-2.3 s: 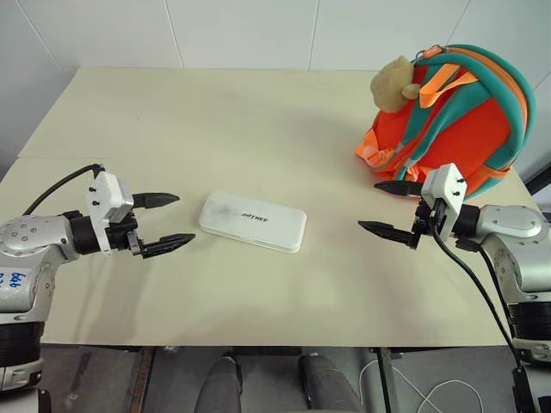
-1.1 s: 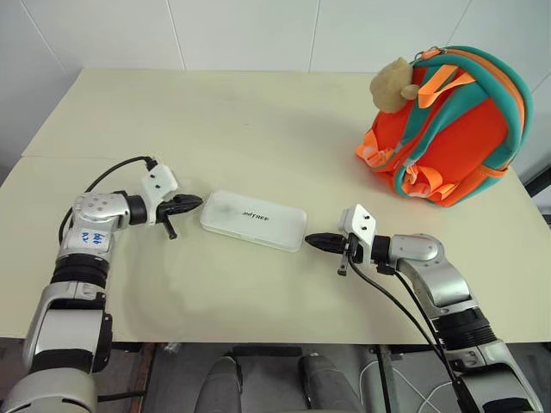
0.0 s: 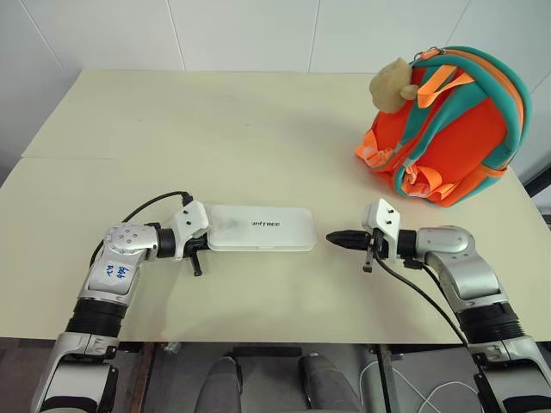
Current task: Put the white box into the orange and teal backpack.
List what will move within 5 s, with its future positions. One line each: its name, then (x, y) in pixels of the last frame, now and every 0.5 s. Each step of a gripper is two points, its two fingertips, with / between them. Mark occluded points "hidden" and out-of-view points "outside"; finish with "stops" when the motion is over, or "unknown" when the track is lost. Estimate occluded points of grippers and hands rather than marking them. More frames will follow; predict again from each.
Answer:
white plastic box: (262, 229) (262, 230) (260, 230) (275, 228) (290, 231) (295, 234) stops
left gripper: (232, 232)/(234, 236) (215, 231)/(216, 235) (203, 232)/(205, 235) (221, 229)/(222, 233) (236, 232)/(237, 238) (224, 232)/(233, 253) (216, 228)/(228, 256) (219, 229)/(230, 256) (220, 232)/(232, 259) (221, 225)/(232, 251) (233, 233)/(239, 243)
right gripper: (327, 236)/(325, 238) (321, 238)/(320, 240) (315, 235)/(314, 238) (329, 236)/(329, 238) (346, 237)/(345, 242) (364, 229)/(355, 249) (363, 223)/(355, 243) (335, 229)/(332, 236) (315, 233)/(314, 236) (350, 223)/(344, 241) (372, 220)/(361, 250)

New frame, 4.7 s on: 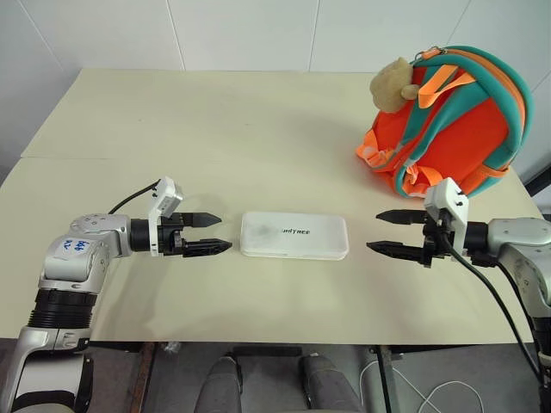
white plastic box: (295, 235) (295, 235) (295, 234) (295, 233) (295, 231) (292, 235) (290, 240) (281, 235) (267, 223) (251, 216) (231, 199)
orange and teal backpack: (451, 127) (451, 127) (451, 127) (451, 127) (451, 127) (451, 127) (451, 127) (449, 126) (444, 123) (435, 118) (399, 129)
beige plush zipper charm: (393, 85) (393, 85) (393, 85) (393, 85) (393, 85) (393, 85) (393, 85) (391, 83) (386, 79) (380, 73) (337, 97)
left gripper: (222, 220)/(232, 244) (240, 242)/(244, 242) (243, 242)/(251, 240) (247, 239)/(257, 236) (251, 236)/(263, 232) (255, 242)/(265, 237) (257, 248)/(265, 245) (251, 246)/(258, 244) (240, 239)/(246, 235) (227, 235)/(232, 231) (208, 221)/(213, 216)
right gripper: (375, 216)/(366, 244) (369, 223)/(358, 253) (361, 224)/(350, 254) (354, 226)/(342, 256) (347, 228)/(335, 258) (344, 230)/(331, 260) (341, 232)/(329, 262) (359, 201)/(342, 226) (387, 148)/(358, 165) (395, 119)/(364, 129) (343, 146)/(334, 144)

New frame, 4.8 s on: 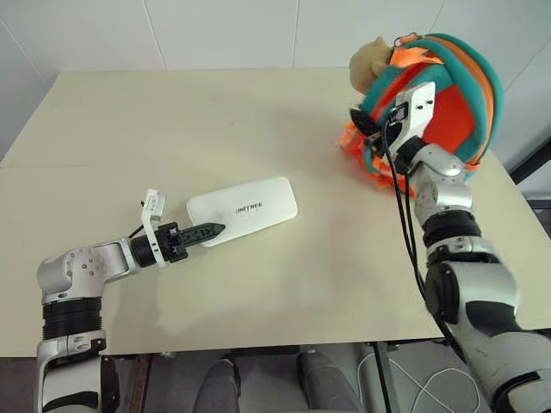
white plastic box: (243, 211) (213, 181) (211, 155) (233, 149) (272, 152) (311, 156) hidden hidden hidden hidden hidden
orange and teal backpack: (427, 113) (358, 153) (365, 161) (369, 164) (371, 164) (373, 164) (372, 166) (369, 168) (367, 168) stops
beige plush zipper charm: (370, 66) (287, 144) (303, 158) (311, 164) (310, 164) (309, 164) (307, 167) (304, 169) (304, 169) (306, 169) (295, 158)
left gripper: (220, 231)/(226, 226) (189, 206)/(194, 201) (187, 190)/(191, 184) (208, 180)/(212, 178) (247, 172)/(249, 179) (286, 163)/(286, 181) (313, 152)/(313, 179) (291, 149)/(293, 184) (278, 150)/(280, 196) (287, 152)/(291, 195) (278, 142)/(285, 166)
right gripper: (362, 112)/(350, 110) (314, 197)/(309, 194) (336, 209)/(332, 211) (345, 215)/(342, 218) (341, 216)/(338, 219) (337, 216)/(334, 220) (332, 220)/(330, 223) stops

